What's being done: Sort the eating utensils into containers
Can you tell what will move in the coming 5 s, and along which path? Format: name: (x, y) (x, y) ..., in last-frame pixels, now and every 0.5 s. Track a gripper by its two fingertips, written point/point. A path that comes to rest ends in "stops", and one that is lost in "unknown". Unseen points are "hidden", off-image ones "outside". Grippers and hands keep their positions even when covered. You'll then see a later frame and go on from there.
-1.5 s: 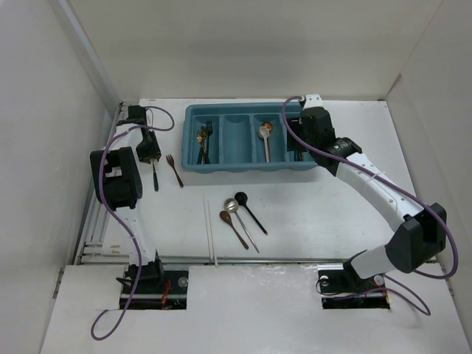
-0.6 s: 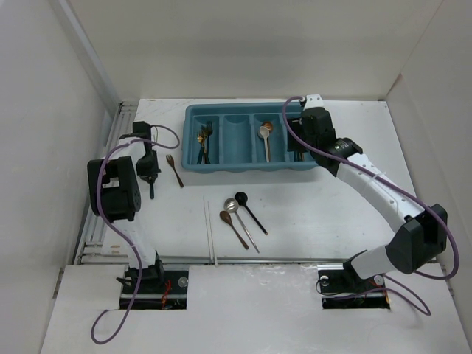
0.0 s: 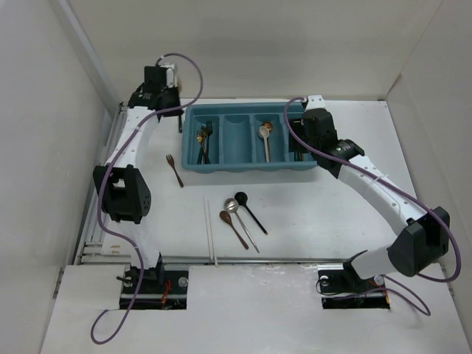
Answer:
gold fork with dark green handle: (180, 108) (192, 122) (204, 137) (210, 144) stops
brown wooden fork: (175, 170) (175, 170) (175, 170) (172, 170) (166, 170) (179, 126) (206, 143) stops
black spoon: (251, 212) (251, 212) (251, 212) (251, 212) (251, 212) (251, 212) (252, 212) (254, 209) (257, 182) (273, 102) (265, 139)
robot's left gripper: (179, 112)/(182, 112) (206, 130)/(215, 130) (171, 148)/(181, 146) (170, 176)/(179, 174) (167, 172)/(169, 171) (175, 129)/(177, 129) (205, 143)/(210, 142) (195, 125)/(205, 124) (161, 123)/(171, 120) (158, 131)/(170, 128) (180, 165)/(189, 165)
robot's right gripper: (291, 140)/(308, 138) (293, 140)/(311, 138) (271, 163)/(288, 156) (269, 181)/(286, 173) (264, 203)/(279, 193) (255, 218)/(268, 204) (252, 216)/(264, 205) (256, 210)/(257, 209) (251, 174)/(252, 172) (266, 104)/(268, 104) (263, 135)/(278, 130)

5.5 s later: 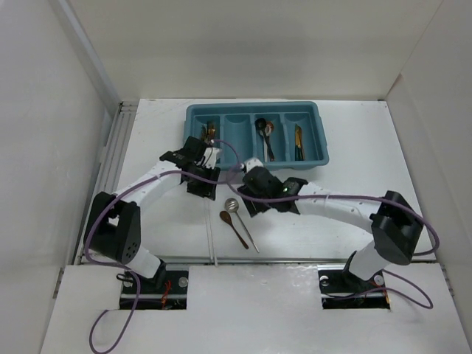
white chopstick: (207, 228) (207, 229) (206, 230) (206, 231) (206, 229) (228, 199) (242, 146) (235, 144) stops
robot's left gripper: (205, 196)/(214, 198) (199, 216)/(205, 216) (202, 223)/(209, 223) (206, 226)/(208, 226) (208, 226)/(210, 226) (215, 218)/(218, 219) (248, 116)/(250, 116) (237, 138)/(246, 138) (215, 187)/(224, 187) (215, 229)/(221, 229) (209, 233)/(218, 233)
robot's right gripper: (250, 207)/(265, 198) (255, 221)/(271, 214) (261, 222)/(278, 217) (267, 222)/(285, 216) (275, 215)/(294, 211) (273, 213)/(292, 208) (274, 191)/(295, 186) (276, 186)/(296, 179) (263, 192)/(282, 185) (265, 205)/(285, 201) (273, 206)/(294, 203)

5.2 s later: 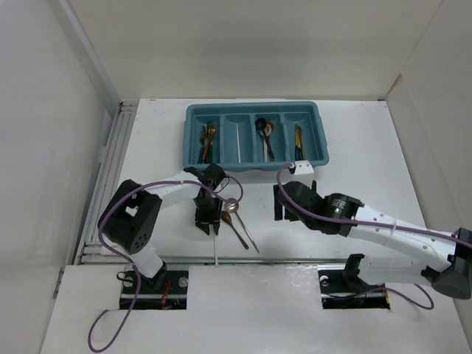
white chopstick: (215, 233) (213, 234) (212, 232) (220, 193) (234, 124) (236, 129) (237, 141) stops
silver spoon: (241, 223) (241, 223) (241, 223) (241, 223) (241, 223) (241, 223) (241, 223) (241, 223) (245, 221) (254, 214) (267, 164)
robot's left gripper: (210, 233)/(218, 233) (213, 237)/(215, 237) (215, 225)/(217, 225) (217, 213)/(219, 213) (235, 128)/(237, 128) (238, 124)/(241, 124) (215, 114)/(228, 114) (185, 108)/(197, 105) (120, 109)/(138, 103) (108, 121)/(125, 114) (106, 122)/(122, 116)
robot's right gripper: (275, 207)/(296, 204) (285, 207)/(306, 206) (286, 209)/(308, 207) (280, 207)/(301, 204) (264, 197)/(286, 191) (260, 192)/(280, 184) (240, 213)/(259, 202) (238, 214)/(253, 205) (239, 218)/(249, 212) (248, 212)/(248, 212) (264, 116)/(264, 116)

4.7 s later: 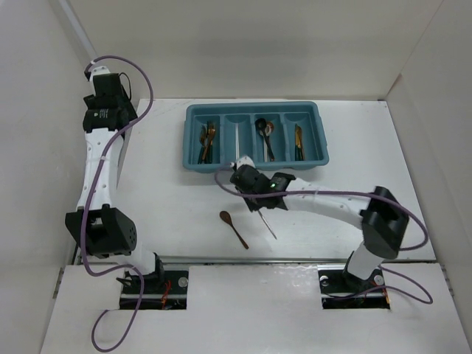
silver spoon: (258, 210) (272, 137) (268, 136) stops
brown wooden spoon: (233, 228) (233, 228) (233, 228) (233, 228) (233, 228) (227, 230) (230, 167) (251, 156) (273, 146) stops
robot's left gripper: (108, 121)/(124, 114) (104, 123)/(120, 116) (101, 126)/(116, 120) (102, 126)/(117, 120) (99, 124)/(115, 117) (98, 127)/(114, 120) (95, 128)/(111, 120) (96, 131)/(112, 124) (93, 126)/(110, 119) (89, 126)/(108, 116) (93, 127)/(119, 113)
robot's right gripper: (253, 201)/(253, 201) (273, 100)/(273, 100) (266, 127)/(278, 124) (220, 190)/(238, 171) (226, 235)/(242, 219) (224, 227)/(224, 227) (222, 171)/(222, 171) (277, 118)/(277, 118) (270, 124)/(292, 120) (384, 124)/(413, 134) (391, 131)/(421, 142)

